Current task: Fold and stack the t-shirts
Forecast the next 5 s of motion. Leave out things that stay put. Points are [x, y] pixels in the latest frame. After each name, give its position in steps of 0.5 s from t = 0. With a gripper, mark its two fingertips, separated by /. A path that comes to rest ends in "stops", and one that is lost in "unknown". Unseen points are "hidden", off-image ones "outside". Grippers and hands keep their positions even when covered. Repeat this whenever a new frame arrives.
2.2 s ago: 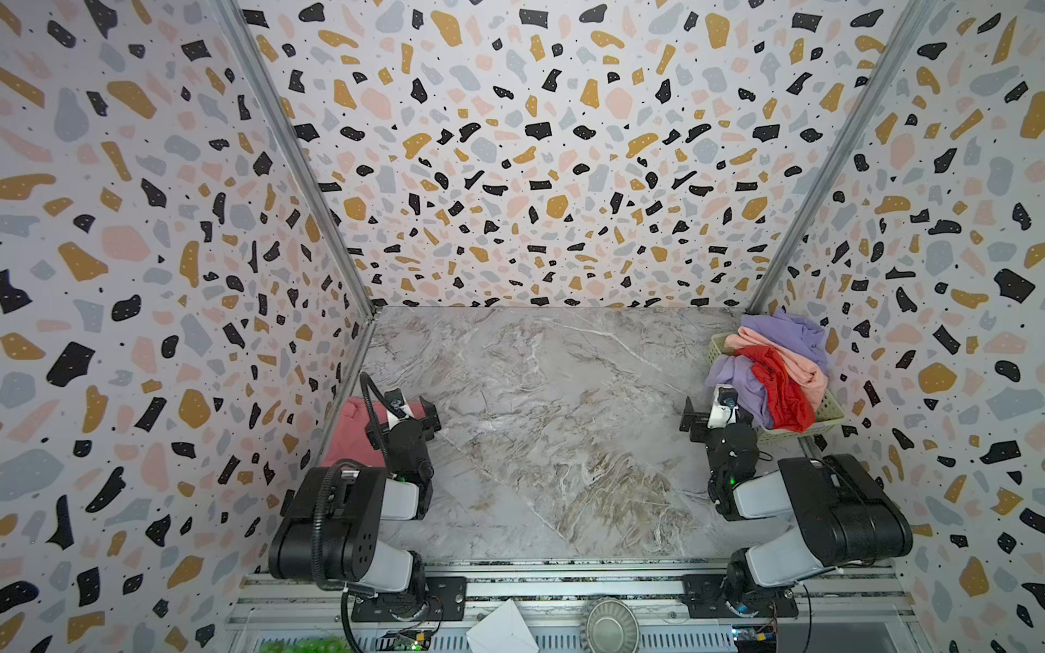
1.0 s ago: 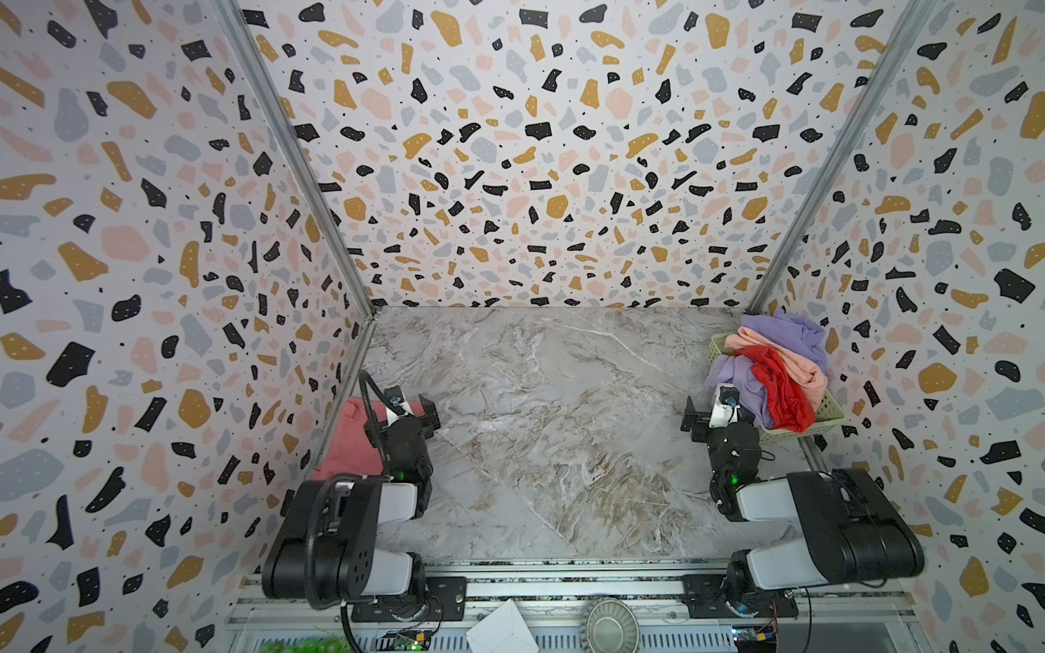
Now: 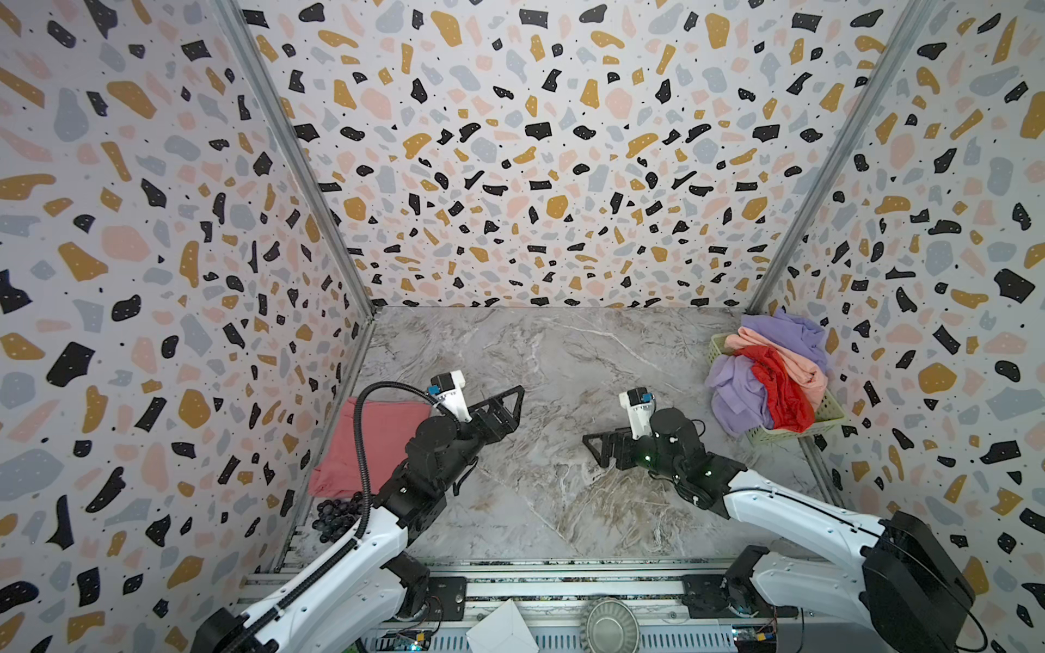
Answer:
red t-shirt: [781, 390] [781, 390] [781, 391] [753, 382] [686, 358] [618, 335] [594, 355] [582, 386] [570, 418] [570, 418] [550, 405]
robot's left gripper: [495, 399]/[521, 388] [525, 352]/[558, 351] [578, 372]/[612, 382] [578, 375]/[613, 386] [582, 363]/[616, 375] [536, 341]/[578, 350] [499, 407]/[538, 413] [445, 463]/[479, 455] [455, 471]/[479, 463] [463, 468]/[472, 464] [452, 367]/[453, 367]
robot's right gripper: [586, 437]/[614, 432] [733, 324]/[773, 340] [751, 346]/[785, 358] [773, 339]/[774, 339] [782, 219]/[784, 219] [691, 195]/[693, 195] [644, 363]/[674, 370] [600, 435]/[628, 429] [597, 498]/[626, 484] [604, 481]/[604, 481] [612, 340]/[613, 340]

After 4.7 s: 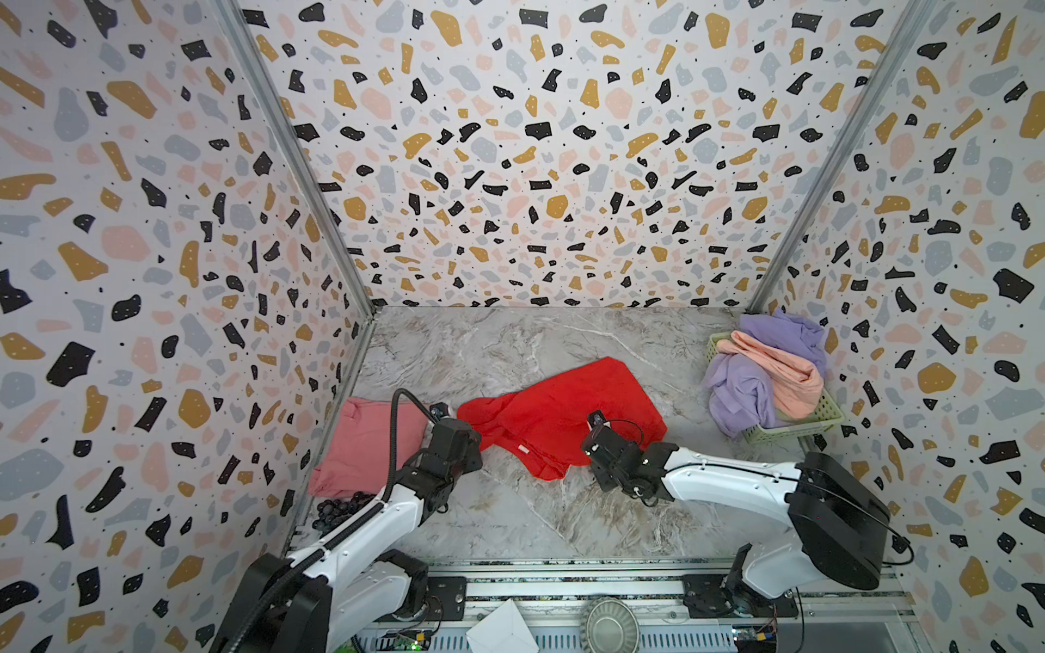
red t-shirt: [570, 418] [536, 396] [503, 375] [519, 378] [548, 386] [571, 412] [576, 431] [576, 430] [575, 428] [558, 393] [558, 393]
robot's left gripper: [462, 448]/[468, 446] [415, 305]/[415, 305] [306, 234]/[306, 234] [237, 216]/[237, 216] [283, 197]/[283, 197] [441, 254]/[468, 260] [443, 290]/[485, 292] [474, 407]/[510, 398] [484, 424]/[516, 410] [462, 383]/[491, 366] [453, 395]/[486, 381]
robot's right gripper: [607, 459]/[608, 459] [656, 285]/[656, 285] [681, 277]/[682, 277] [731, 273]/[732, 273] [728, 246]/[729, 246] [665, 290]/[686, 286] [658, 315]/[683, 313] [637, 379]/[657, 381] [633, 396]/[651, 401] [624, 376]/[639, 383] [646, 370]/[665, 377]

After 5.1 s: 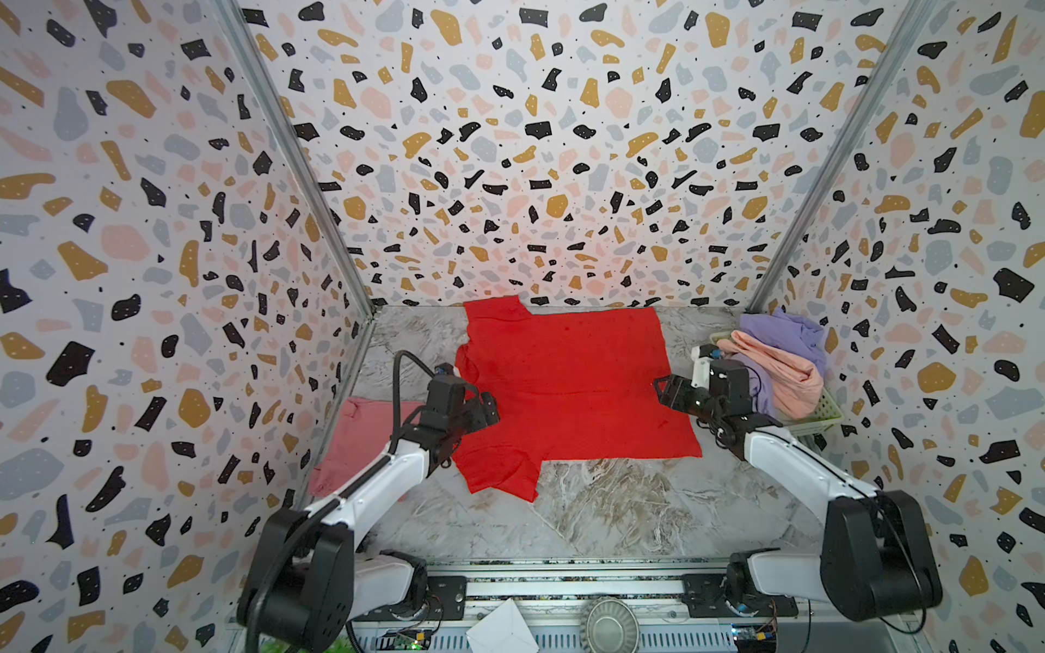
robot's left gripper: [459, 414]/[494, 401] [458, 484]/[490, 470] [484, 469]/[488, 467] [496, 414]/[506, 410] [472, 394]/[503, 387] [474, 460]/[497, 451] [493, 453]/[500, 450] [505, 448]/[505, 448] [494, 468]/[517, 462] [463, 483]/[490, 477] [486, 470]/[488, 470]
robot's right gripper: [656, 381]/[677, 389] [675, 445]/[699, 457] [678, 445]/[679, 446] [682, 406]/[682, 406] [670, 407]/[670, 408] [670, 411]/[670, 411] [673, 415]/[673, 415] [677, 415]/[677, 415] [678, 413]/[678, 413] [680, 417]/[680, 417] [681, 422]/[681, 422]

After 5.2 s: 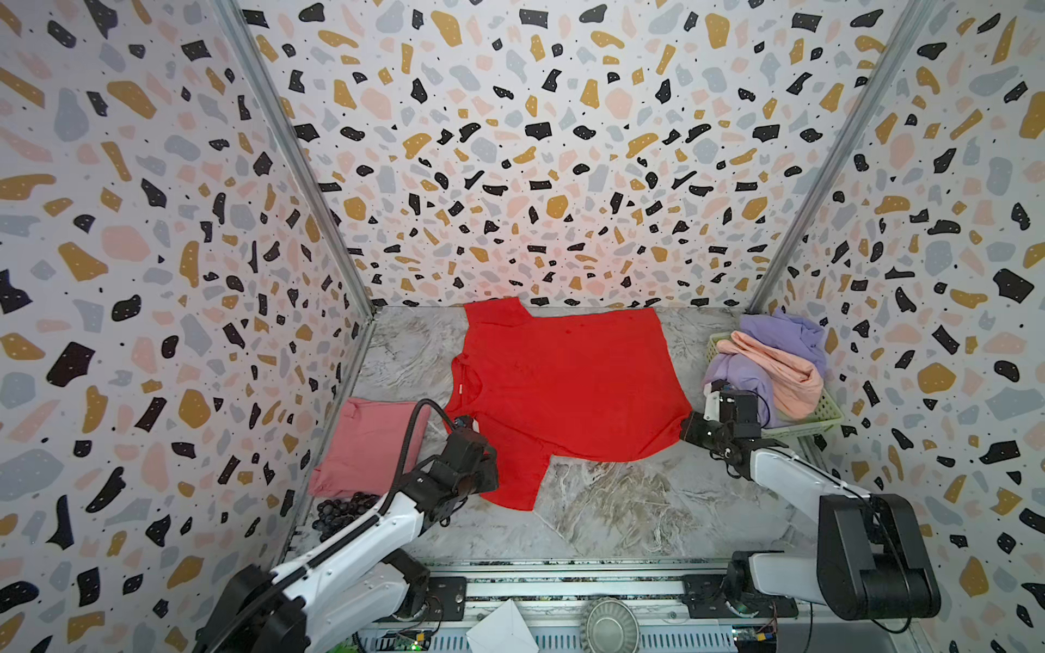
red t-shirt: [557, 392] [556, 398] [555, 400] [554, 402] [560, 383] [561, 366] [579, 380] [600, 348] [562, 282] [552, 354] [542, 375]
robot's left gripper: [491, 468]/[491, 468] [478, 468]/[510, 462] [464, 518]/[491, 509] [498, 525]/[516, 517] [511, 472]/[511, 472] [433, 349]/[433, 349] [421, 241]/[421, 241] [464, 198]/[464, 198] [376, 184]/[376, 184] [417, 392]/[439, 383] [445, 376]/[474, 364]
robot's right gripper: [682, 423]/[682, 423] [684, 425]/[684, 425] [685, 426]/[685, 427] [686, 427]/[686, 427] [688, 413]/[688, 413] [728, 308]/[728, 308] [769, 228]/[769, 228] [702, 234]/[702, 234] [753, 215]/[753, 214] [700, 383]/[717, 389] [667, 349]/[684, 352]

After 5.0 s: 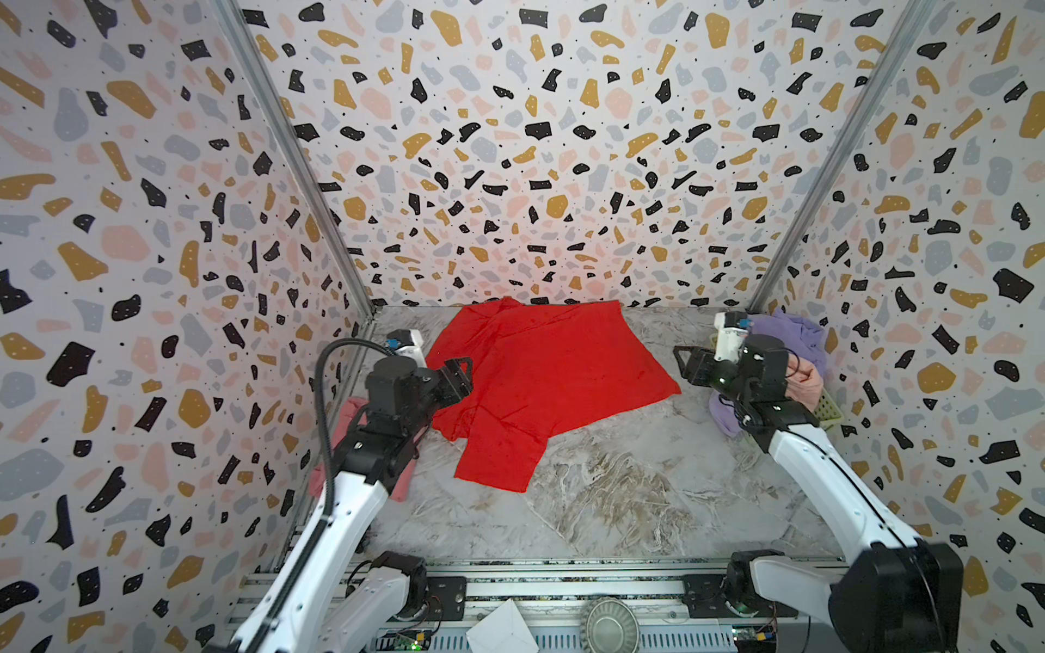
red t-shirt: [542, 375] [542, 375] [543, 383] [546, 401] [553, 415] [556, 414] [560, 408] stops
robot's left gripper: [441, 371]/[469, 360] [485, 393]/[513, 380] [493, 409]/[521, 395] [491, 448]/[522, 437] [473, 434]/[508, 421] [476, 368]/[509, 357] [478, 369]/[507, 357] [505, 339]/[529, 330] [493, 343]/[522, 336] [468, 448]/[504, 435] [469, 478]/[505, 466]
robot's right gripper: [675, 348]/[692, 352] [609, 347]/[621, 349] [607, 383]/[619, 386] [636, 435]/[649, 439] [640, 409]/[656, 414] [620, 375]/[634, 378] [624, 387]/[637, 393] [641, 384]/[654, 391] [644, 369]/[660, 374] [642, 388]/[668, 398] [640, 403]/[667, 414]

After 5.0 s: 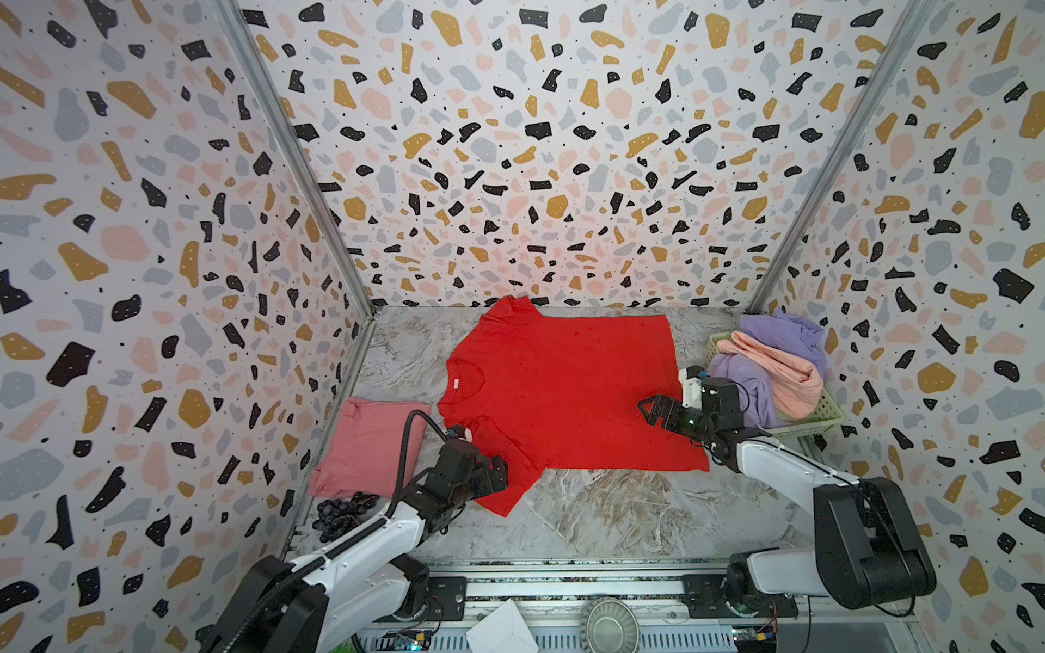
red t-shirt: [563, 402] [562, 405] [562, 408] [562, 408] [562, 408] [562, 419] [563, 439] stops
robot's left gripper: [471, 480]/[507, 468] [501, 515]/[533, 501] [492, 462]/[530, 450] [478, 403]/[514, 391] [501, 352]/[529, 342] [504, 358]/[529, 349] [490, 398]/[518, 390] [491, 336]/[516, 331] [499, 338]/[519, 335] [501, 333]/[521, 329] [510, 331]/[517, 329]
robot's right gripper: [639, 403]/[667, 414] [633, 409]/[659, 422] [633, 408]/[660, 420] [626, 363]/[651, 372] [612, 340]/[635, 348] [611, 353]/[633, 360] [623, 390]/[647, 396] [637, 341]/[664, 346] [646, 343]/[671, 350] stops

